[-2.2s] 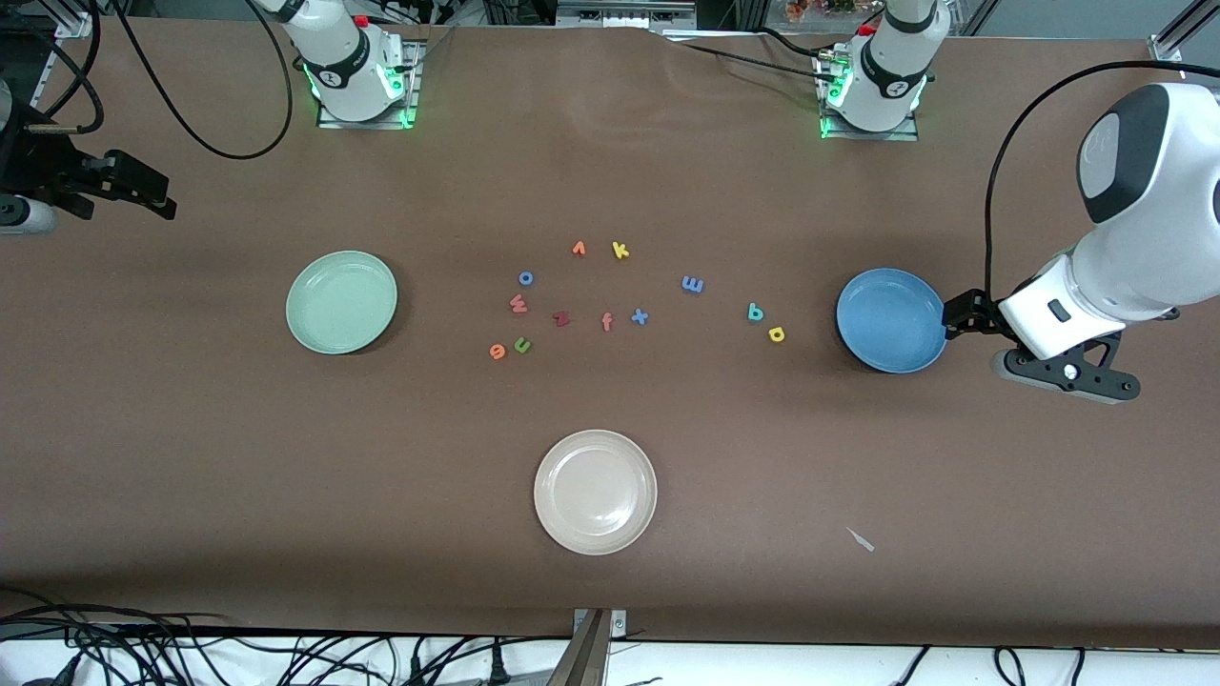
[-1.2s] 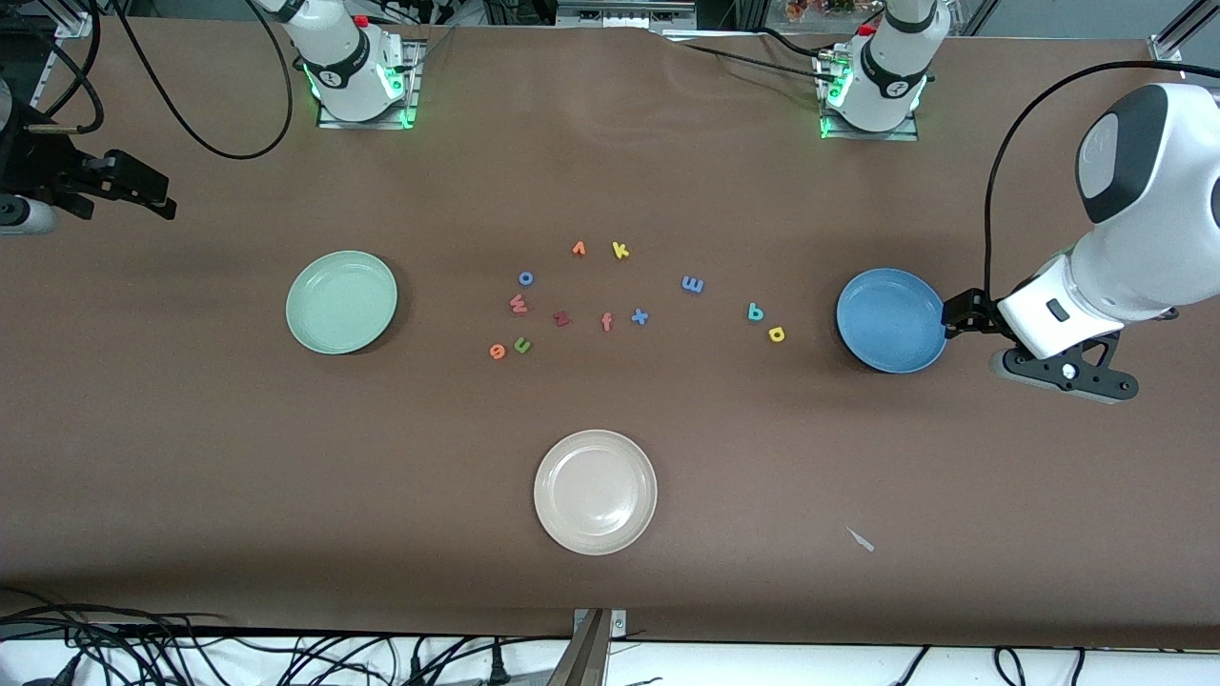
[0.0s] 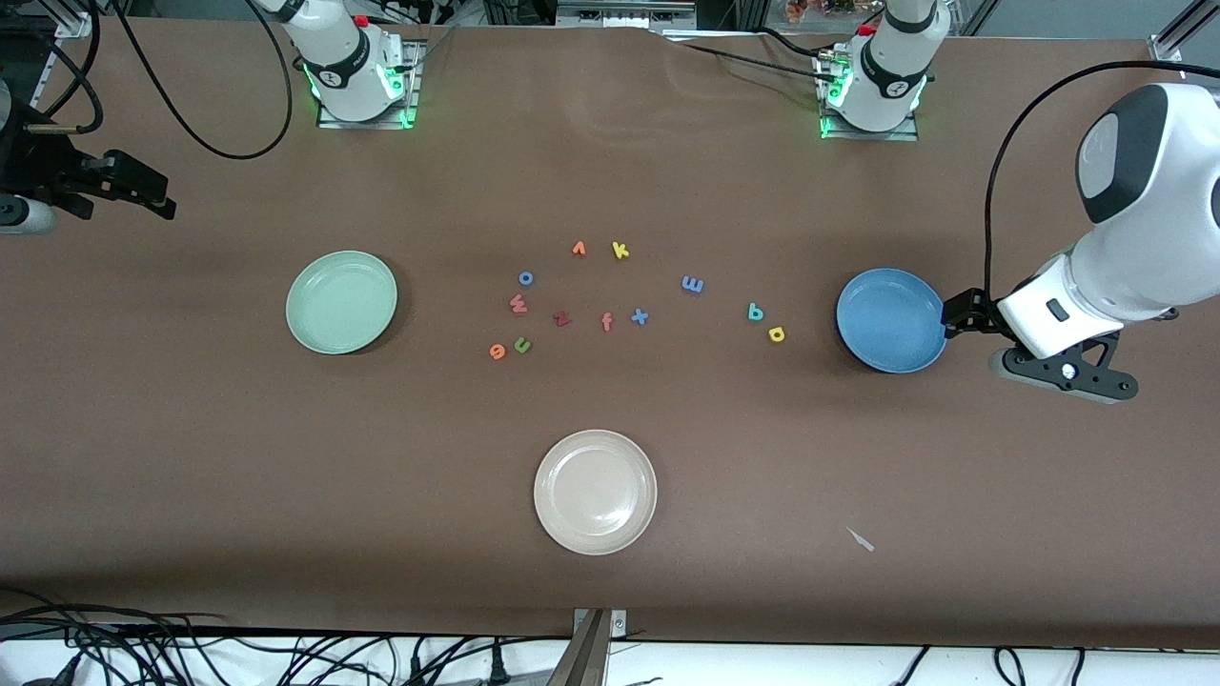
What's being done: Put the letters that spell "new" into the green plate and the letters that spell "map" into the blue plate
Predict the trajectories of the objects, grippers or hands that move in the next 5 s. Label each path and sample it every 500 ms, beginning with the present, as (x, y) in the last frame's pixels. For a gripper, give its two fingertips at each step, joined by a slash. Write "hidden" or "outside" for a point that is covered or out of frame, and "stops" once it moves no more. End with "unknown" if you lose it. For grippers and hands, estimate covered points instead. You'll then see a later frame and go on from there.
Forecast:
robot's left gripper: (950, 330)/(1021, 347) (945, 329)/(1014, 347) (945, 329)/(1014, 347) (945, 329)/(1014, 347) (945, 329)/(1014, 347) (945, 329)/(1014, 347) (945, 329)/(1014, 347) (945, 329)/(1014, 347) (943, 328)/(1011, 346) (931, 326)/(999, 345) (929, 325)/(996, 345)

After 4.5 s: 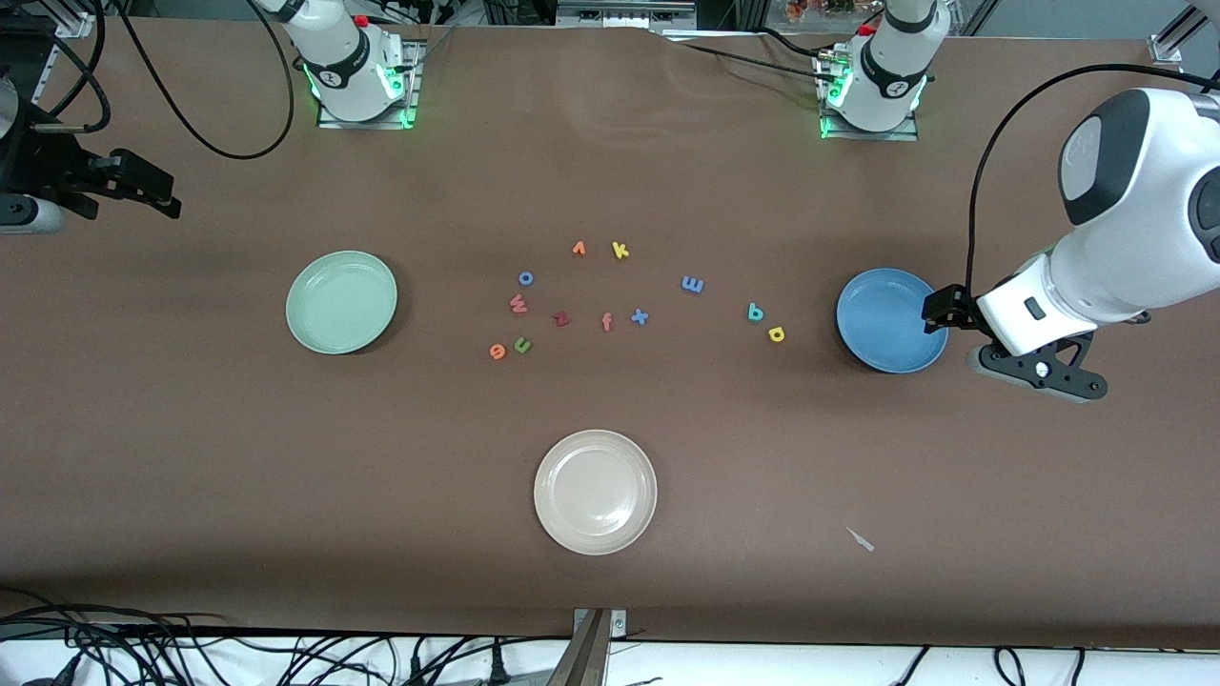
robot's left gripper: (930, 326)/(998, 345) (929, 325)/(996, 345) (924, 325)/(990, 344) (918, 326)/(984, 345) (852, 324)/(914, 333) (800, 342)/(856, 335) (773, 342)/(824, 331) (760, 339)/(807, 329) (748, 341)/(791, 332) (752, 339)/(791, 328) (757, 337)/(793, 327)
robot's right gripper: (99, 212)/(175, 212) (103, 207)/(178, 207) (103, 206)/(178, 205) (146, 222)/(218, 219) (246, 293)/(308, 295) (360, 317)/(411, 335) (447, 322)/(482, 356) (463, 325)/(494, 361) (477, 330)/(507, 365) (480, 334)/(508, 367) (491, 348)/(504, 364)

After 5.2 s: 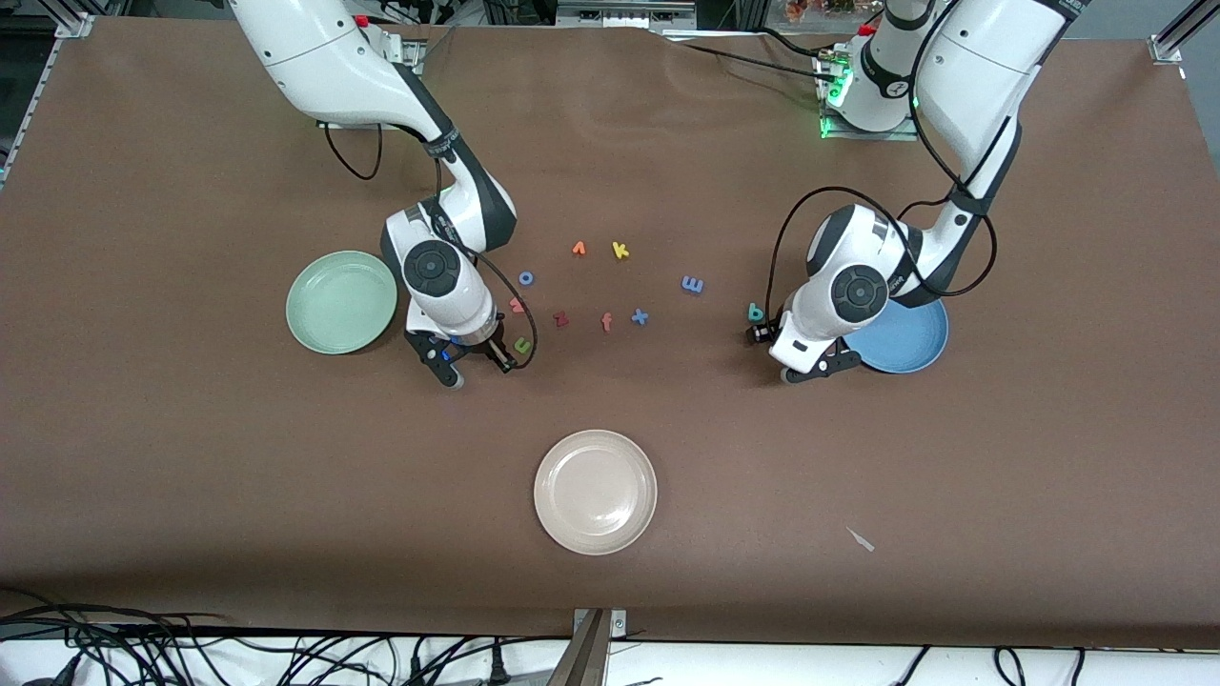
robot's left gripper: (758, 337)/(793, 327) (760, 336)/(787, 328) (763, 336)/(784, 329) (767, 334)/(780, 330) (777, 332)/(790, 327) (852, 317)/(867, 316) (901, 315)/(916, 316) (915, 323)/(930, 324) (913, 325)/(939, 328) (882, 328)/(931, 333) (806, 316)/(856, 312)
robot's right gripper: (494, 353)/(503, 363) (454, 358)/(465, 367) (361, 342)/(375, 349) (330, 305)/(345, 309) (334, 300)/(350, 305) (334, 307)/(374, 320) (400, 321)/(445, 343) (479, 338)/(520, 359) (495, 341)/(536, 360) (507, 343)/(533, 355) (512, 350)/(524, 355)

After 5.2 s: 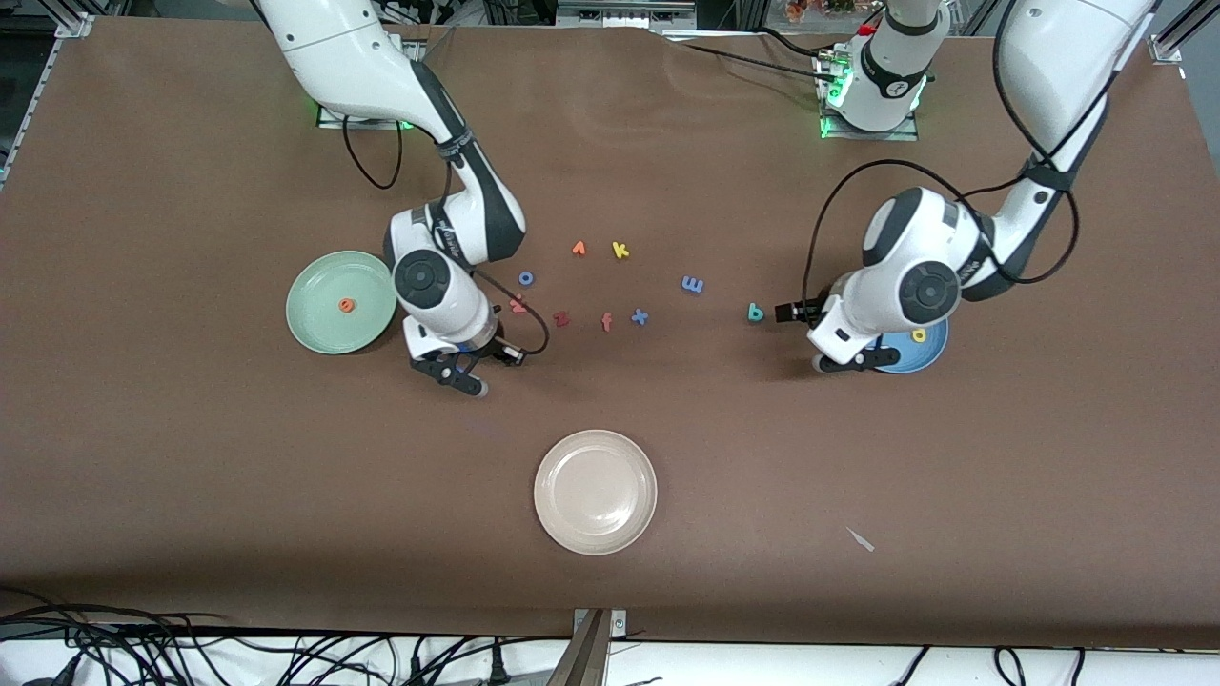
robot's left gripper: (785, 314)/(834, 309) (748, 302)/(794, 293) (739, 312)/(779, 301) (737, 315)/(772, 305) (742, 317)/(764, 310) (745, 316)/(759, 312) (781, 316)/(796, 313) (881, 322)/(898, 322) (898, 323)/(923, 323) (897, 328)/(949, 330) (875, 313)/(929, 315)
robot's right gripper: (497, 355)/(509, 361) (411, 340)/(426, 343) (355, 295)/(369, 296) (344, 294)/(374, 295) (395, 313)/(446, 301) (479, 321)/(523, 300) (501, 320)/(537, 301) (509, 314)/(522, 308) (490, 322)/(501, 316) (366, 337)/(378, 329) (320, 311)/(336, 300)

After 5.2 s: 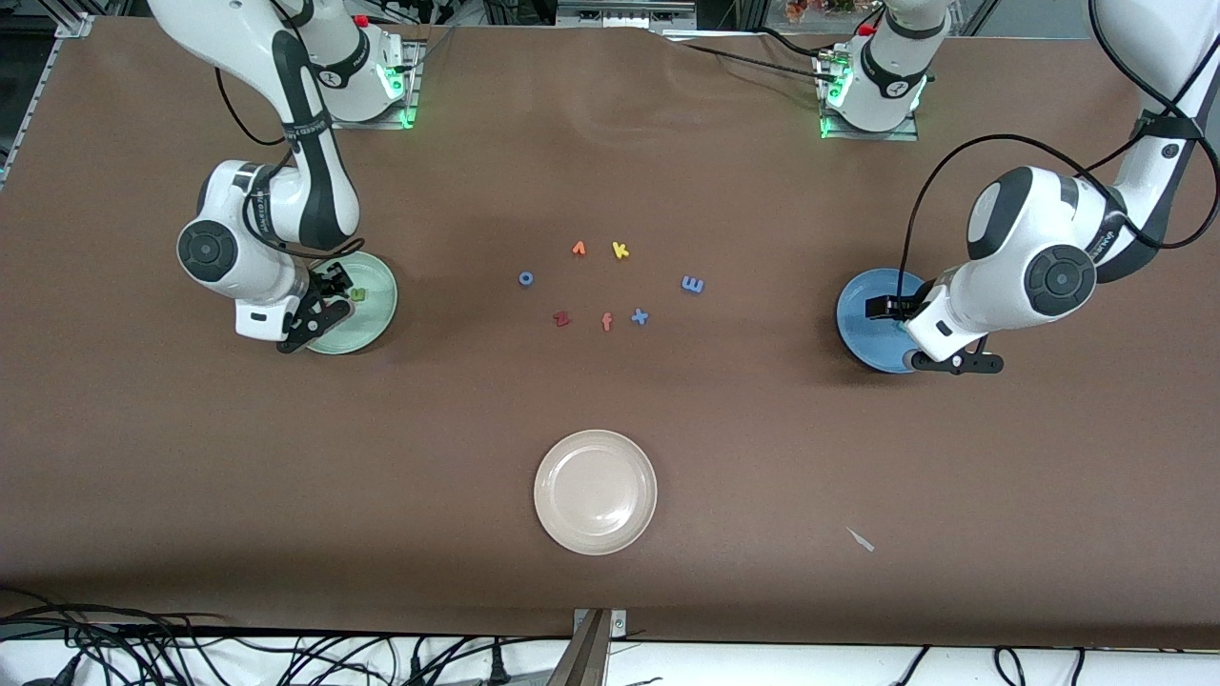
robot's left gripper: (874, 313)/(928, 314) (863, 311)/(915, 312) (806, 293)/(859, 292) (770, 287)/(822, 282) (745, 281)/(794, 276) (706, 284)/(752, 273) (692, 295)/(728, 268) (680, 296)/(706, 268) (679, 301)/(700, 276) (680, 299)/(693, 284) (681, 297)/(690, 288)
robot's right gripper: (315, 313)/(342, 296) (314, 310)/(365, 288) (288, 242)/(350, 229) (217, 279)/(280, 269) (105, 237)/(180, 233) (72, 215)/(145, 216) (103, 219)/(178, 215) stops

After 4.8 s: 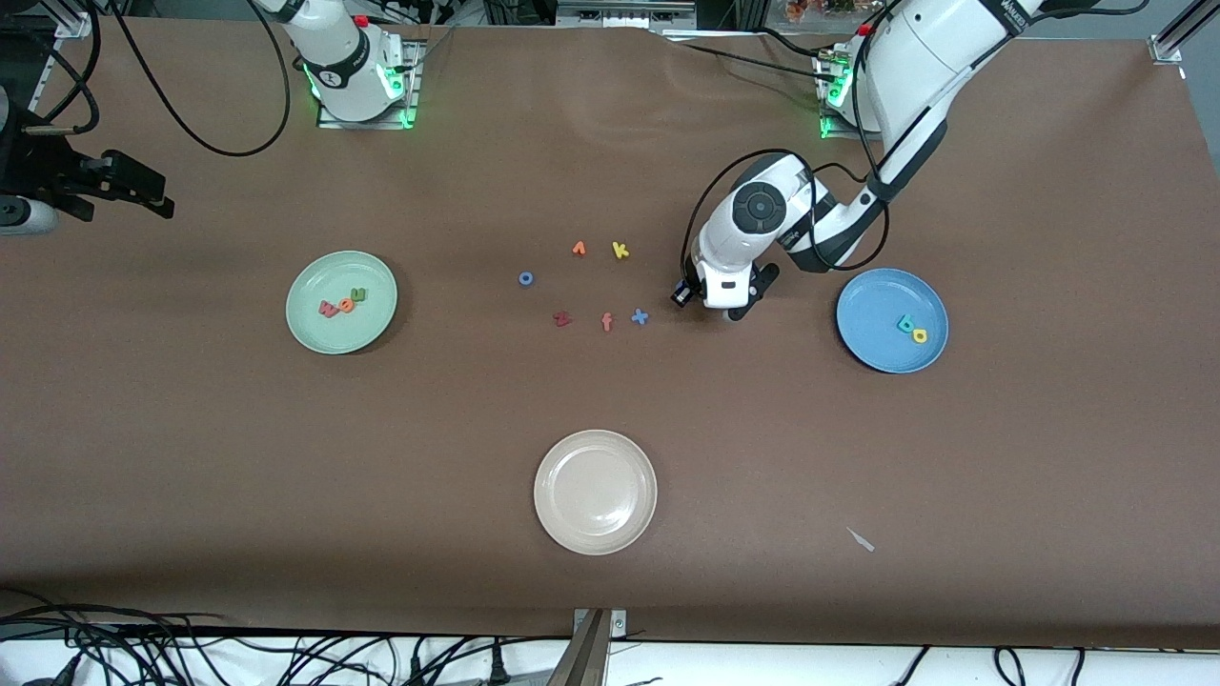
robot's left gripper: (681, 297)/(690, 288) (683, 300)/(692, 291) (726, 315)/(738, 308) (810, 330)/(823, 325) (853, 329)/(868, 328) (876, 328)/(891, 328) (875, 329)/(902, 329) (903, 335)/(961, 333) (933, 338)/(998, 335) (940, 335)/(1009, 341) (939, 344)/(1007, 354)

